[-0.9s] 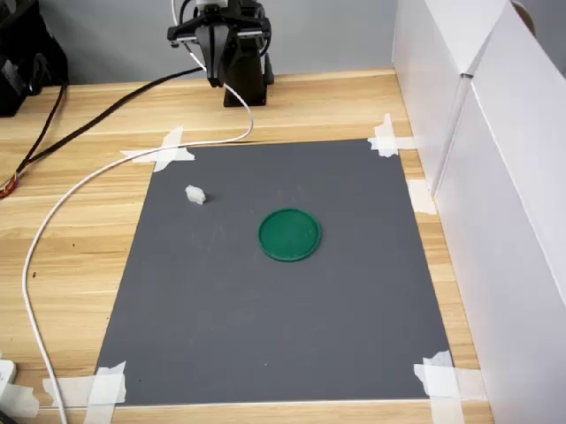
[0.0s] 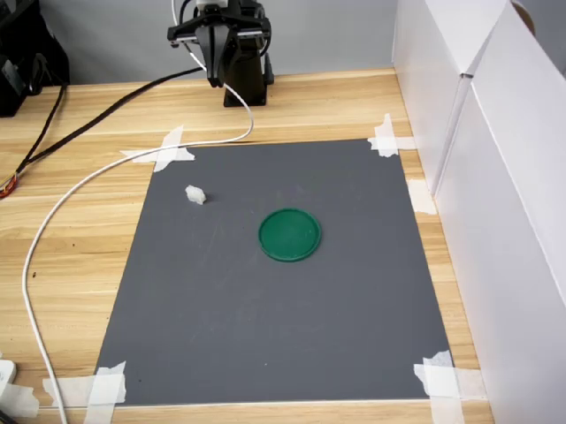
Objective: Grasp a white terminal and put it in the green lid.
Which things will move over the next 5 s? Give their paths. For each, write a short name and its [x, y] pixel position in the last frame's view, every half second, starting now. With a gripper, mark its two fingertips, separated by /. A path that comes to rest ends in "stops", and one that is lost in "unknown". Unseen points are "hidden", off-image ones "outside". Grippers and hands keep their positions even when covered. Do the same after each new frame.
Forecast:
gripper: [218, 90]/[218, 90] [207, 68]/[207, 68] [201, 94]/[201, 94] [201, 113]/[201, 113] [181, 123]/[181, 123] [173, 135]/[151, 149] [183, 130]/[159, 154] [191, 137]/[169, 162] [189, 147]/[164, 171] [198, 157]/[175, 181] [205, 171]/[185, 197]

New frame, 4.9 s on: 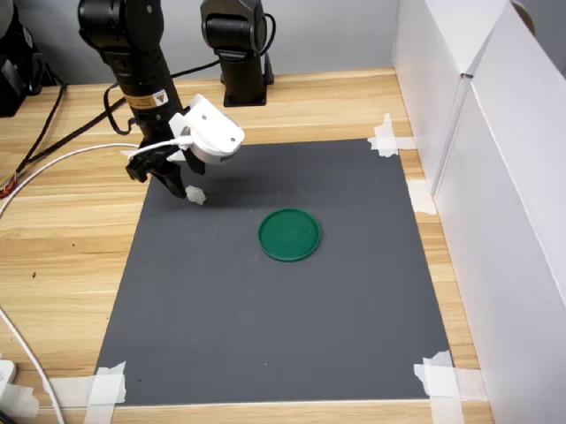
white terminal: [195, 194] [195, 194] [196, 194] [196, 194] [189, 168] [240, 155] [282, 197] [284, 215] [277, 223] [272, 229] [272, 229]
gripper: [203, 169]/[182, 195] [204, 179]/[185, 204] [207, 184]/[188, 207] [200, 193]/[196, 197] [193, 167]/[188, 172] [233, 146]/[229, 151] [287, 196]/[284, 202] [279, 212]/[272, 229] [297, 197]/[275, 224] [289, 68]/[288, 68] outside

